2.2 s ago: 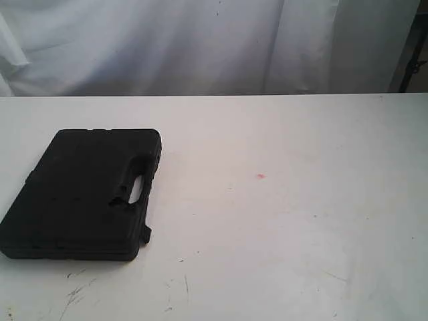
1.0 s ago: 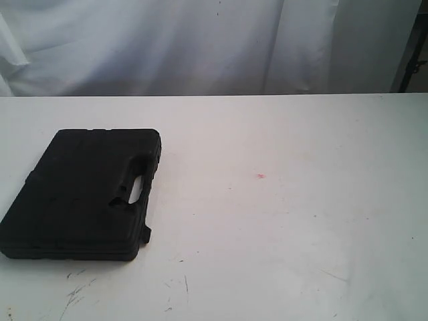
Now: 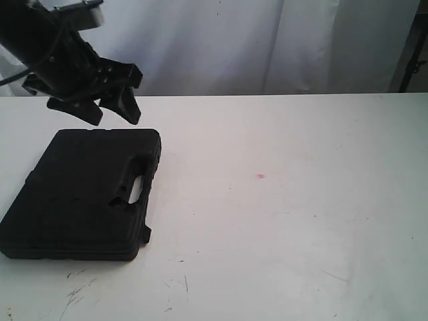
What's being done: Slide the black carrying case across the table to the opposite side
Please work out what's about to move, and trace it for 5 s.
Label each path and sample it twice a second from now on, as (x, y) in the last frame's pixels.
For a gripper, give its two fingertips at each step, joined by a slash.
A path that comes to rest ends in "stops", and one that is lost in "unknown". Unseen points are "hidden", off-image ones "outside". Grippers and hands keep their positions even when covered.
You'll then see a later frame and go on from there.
black carrying case: (86, 193) (86, 193) (86, 193) (86, 193) (85, 193) (88, 194) (114, 192) (148, 191) (172, 188) (175, 187) (178, 188)
robot's left gripper: (103, 120)/(140, 120) (129, 160)/(163, 161) (140, 168)/(174, 166) (139, 185)/(172, 184) (136, 199)/(169, 199) (147, 207)/(156, 206) (175, 201)/(183, 198) (211, 200)/(219, 198) (238, 190)/(246, 187) (240, 187)/(248, 183) (238, 187)/(264, 172)

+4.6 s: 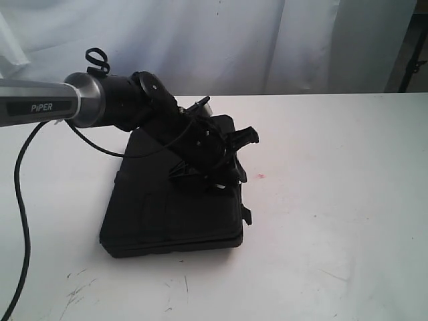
black carrying case: (177, 186) (179, 188) (172, 190) (167, 191) (167, 191) (168, 191) (167, 191) (161, 193) stops
robot's left gripper: (239, 186)/(252, 180) (238, 187)/(264, 173) (234, 190)/(261, 178) (225, 196)/(258, 183) (244, 187)/(276, 169) (250, 175)/(280, 153) (225, 197)/(258, 181) (221, 192)/(258, 183) (205, 166)/(238, 167) (165, 104)/(165, 104) (109, 133)/(109, 133)

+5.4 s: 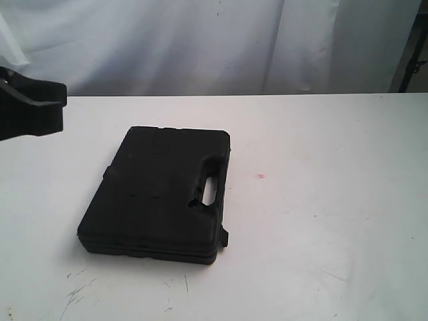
robot's left gripper: (60, 94)/(60, 94) outside outside outside outside stops
robot's right gripper: outside outside outside outside outside outside outside outside outside (289, 132)/(296, 133) (218, 160)/(253, 160)

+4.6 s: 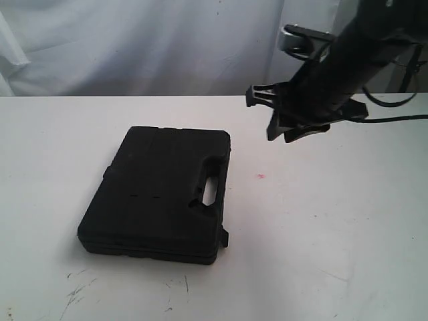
black carrying case: (159, 193) (159, 193) (159, 193) (159, 193) (159, 193) (162, 195) (184, 193) (220, 189) (249, 185) (261, 182) (280, 178)
robot's right gripper: (267, 137)/(285, 139) (215, 167)/(249, 166) (211, 195)/(245, 194) (209, 198)/(241, 199) (210, 203)/(241, 204) (216, 207)/(225, 208) (225, 197)/(234, 197) (258, 181)/(267, 181) (301, 183)/(310, 184) (311, 179)/(321, 180) (327, 178)/(337, 178)

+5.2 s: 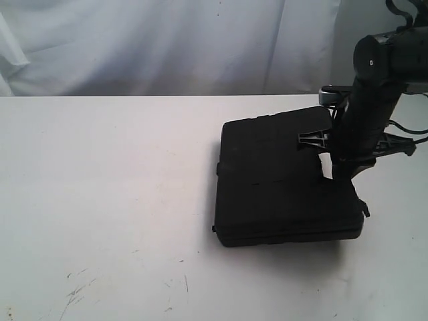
black carrying case: (285, 177) (292, 176) (282, 186) (280, 188) stops
robot's right gripper: (335, 177)/(345, 177) (340, 176)/(350, 176) (331, 191)/(342, 192) (321, 179)/(348, 181) (380, 108)/(380, 108) outside outside outside outside stops

